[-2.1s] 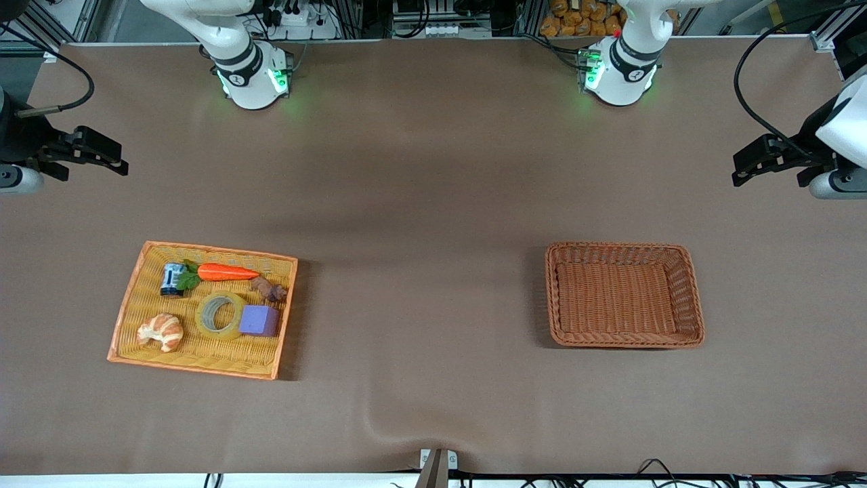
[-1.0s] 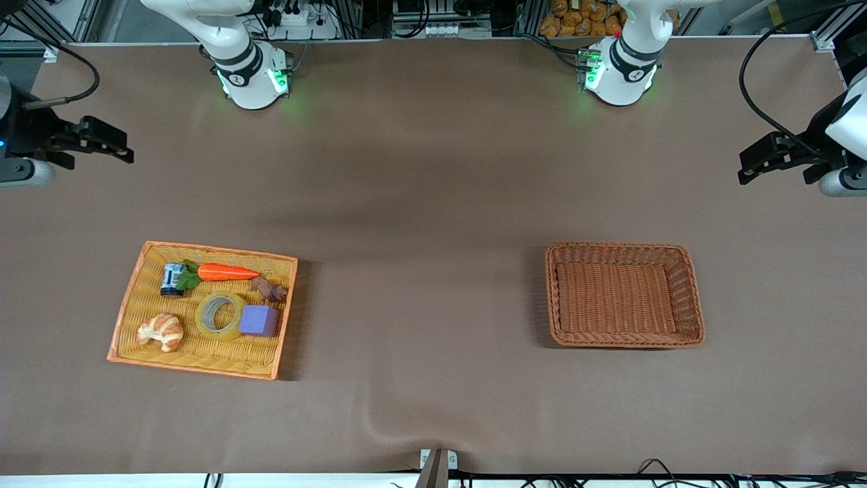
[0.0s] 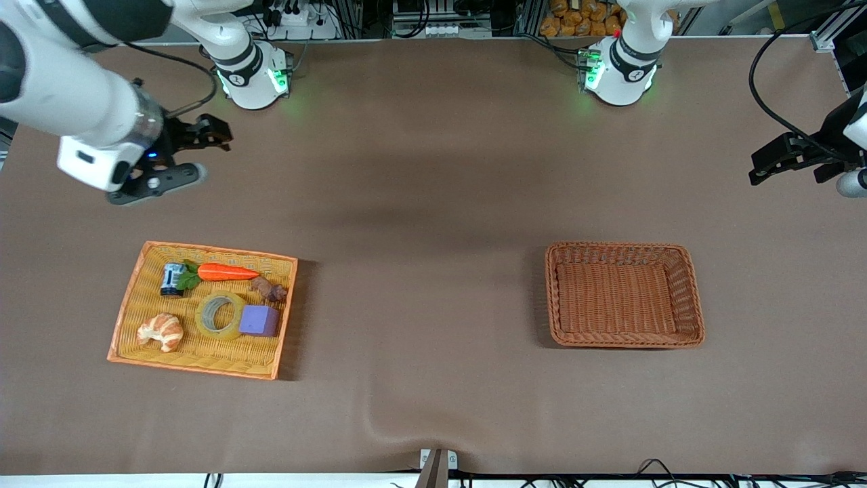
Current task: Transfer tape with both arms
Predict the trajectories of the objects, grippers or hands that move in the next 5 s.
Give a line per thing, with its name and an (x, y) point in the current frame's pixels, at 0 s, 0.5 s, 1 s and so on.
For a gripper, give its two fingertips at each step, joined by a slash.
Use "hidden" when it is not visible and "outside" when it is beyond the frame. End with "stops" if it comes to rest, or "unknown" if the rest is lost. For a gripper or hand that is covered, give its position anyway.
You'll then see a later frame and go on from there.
yellow tape roll: (221, 314) (221, 314) (221, 314) (221, 314) (221, 314) (221, 314) (221, 314) (213, 317) (194, 315) (208, 301) (305, 283)
robot's left gripper: (754, 180)/(814, 177) (755, 181)/(815, 178) (755, 181)/(814, 178) (749, 190)/(807, 187) (740, 205)/(796, 203) (734, 211)/(789, 209) (725, 223)/(779, 221) (706, 229)/(759, 225) (676, 234)/(729, 233) (661, 236)/(714, 235) (662, 236)/(714, 236)
robot's right gripper: (177, 161)/(226, 145) (212, 204)/(257, 187) (179, 268)/(222, 260) (164, 312)/(206, 307) (158, 317)/(194, 318) (178, 316)/(212, 317) (197, 316)/(219, 316) (206, 317)/(214, 317) (172, 326)/(180, 324) (157, 307)/(166, 305) (250, 291)/(259, 288)

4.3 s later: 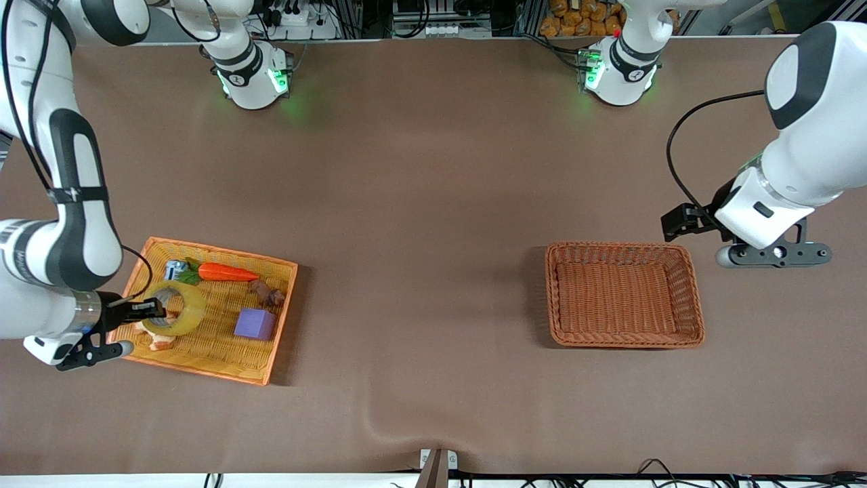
yellow tape roll: (173, 308) (271, 289) (368, 271) (421, 265) (454, 265) (465, 270) (469, 272) (468, 272) (467, 272) (470, 275) (476, 281)
robot's left gripper: (669, 237)/(721, 236) (660, 236)/(713, 236) (671, 236)/(724, 236) (684, 232)/(738, 231) (647, 242)/(698, 243) (582, 266)/(627, 271) (512, 265)/(554, 272) (492, 273)/(531, 277) (470, 270)/(503, 271) (479, 274)/(497, 274) (489, 279)/(498, 278)
robot's right gripper: (155, 316)/(163, 313) (200, 296)/(208, 294) (344, 275)/(353, 274) (414, 265)/(423, 265) (428, 267)/(436, 267) (443, 266)/(455, 267) (436, 269)/(462, 272) (400, 282)/(437, 289) (318, 298)/(359, 297) (214, 278)/(255, 272) (128, 226)/(177, 218)

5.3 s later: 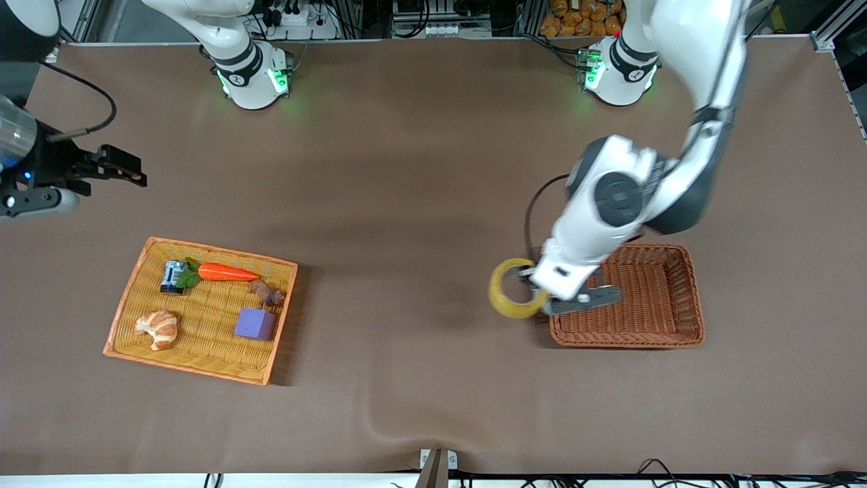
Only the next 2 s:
yellow tape roll: (518, 287) (595, 293) (626, 289) stops
robot's left gripper: (533, 284)/(543, 282) (621, 289)/(630, 287) (646, 285)/(654, 283) (652, 291)/(679, 285) (728, 237)/(779, 225)
robot's right gripper: (94, 192)/(145, 183) (59, 172)/(112, 167) (59, 176)/(112, 175) (69, 173)/(122, 172) (70, 169)/(123, 167)

